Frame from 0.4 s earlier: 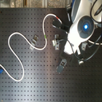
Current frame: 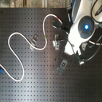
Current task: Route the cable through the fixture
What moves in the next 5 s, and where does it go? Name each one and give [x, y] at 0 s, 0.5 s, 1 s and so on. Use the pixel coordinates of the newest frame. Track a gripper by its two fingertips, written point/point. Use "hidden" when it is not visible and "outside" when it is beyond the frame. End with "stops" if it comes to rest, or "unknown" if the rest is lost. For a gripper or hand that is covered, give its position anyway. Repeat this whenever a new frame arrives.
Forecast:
white cable with red and green marks: [46, 43] [47, 43] [47, 43] [47, 43] [47, 43] [48, 43] [49, 43] [48, 42] stops
robot's right gripper: [71, 39]/[71, 38] [79, 40]/[79, 39] [80, 40]/[81, 40] [79, 40]/[80, 40] [75, 41]/[76, 41] [79, 39]/[80, 39] [87, 36]/[88, 36] [82, 36]/[83, 36] [81, 36]/[81, 35] [80, 34]/[81, 34] [78, 34]/[78, 34]

